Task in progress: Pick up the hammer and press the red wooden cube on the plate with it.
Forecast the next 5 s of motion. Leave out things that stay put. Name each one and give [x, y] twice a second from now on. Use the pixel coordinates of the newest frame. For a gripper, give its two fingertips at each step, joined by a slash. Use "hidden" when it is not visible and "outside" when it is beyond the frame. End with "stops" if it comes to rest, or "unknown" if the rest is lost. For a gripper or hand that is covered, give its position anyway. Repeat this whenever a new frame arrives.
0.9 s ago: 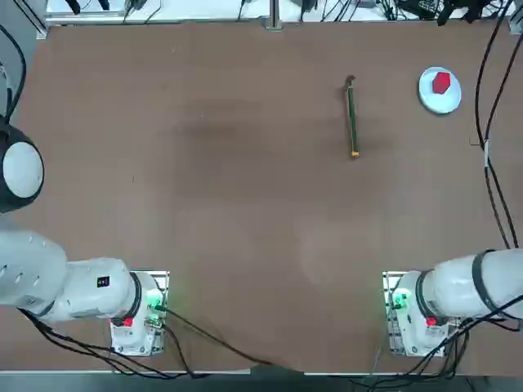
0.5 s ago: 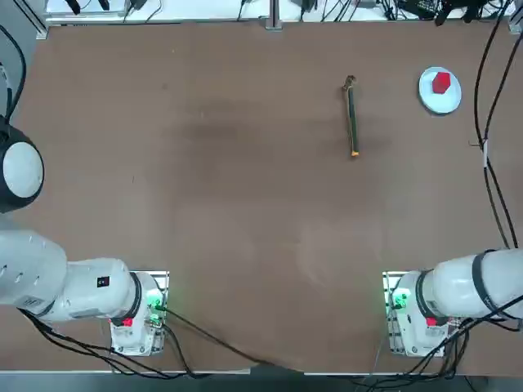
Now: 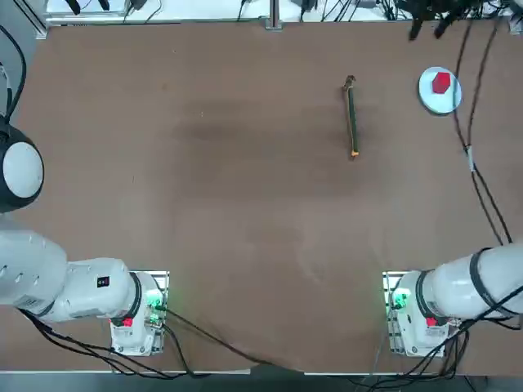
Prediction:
green-handled hammer with orange tip: [352, 116] [352, 116] [352, 116] [352, 116] [352, 116] [353, 116] [360, 100] [418, 76] [458, 74] [454, 91] [455, 90]
right gripper: [411, 39]/[437, 37] [374, 69]/[395, 73] [354, 85]/[374, 89] [343, 95]/[362, 99] [342, 100]/[360, 104] [347, 102]/[355, 104] [356, 87]/[364, 88] [411, 63]/[420, 64] [449, 62]/[458, 62] [446, 80]/[454, 80] [446, 79]/[455, 80]

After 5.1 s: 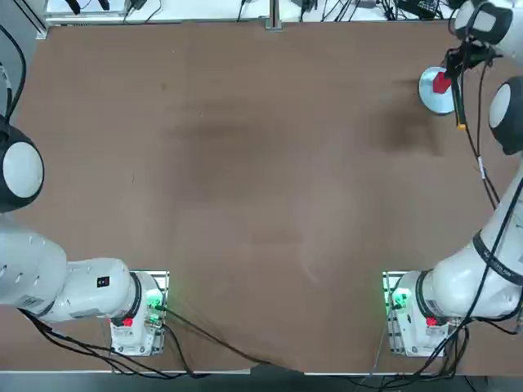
green-handled hammer with orange tip: [455, 88] [463, 91] [456, 98] [459, 89] [450, 96] [435, 73] [414, 80] [390, 97] [367, 114] [361, 118] [361, 118]
right gripper: [447, 78]/[456, 78] [454, 81]/[463, 82] [448, 86]/[457, 87] [450, 78]/[459, 78] [442, 84]/[451, 85] [426, 60]/[435, 60] [406, 67]/[414, 67] [383, 85]/[391, 85] [360, 103]/[369, 103] [350, 103]/[367, 102] [359, 78]/[379, 77]

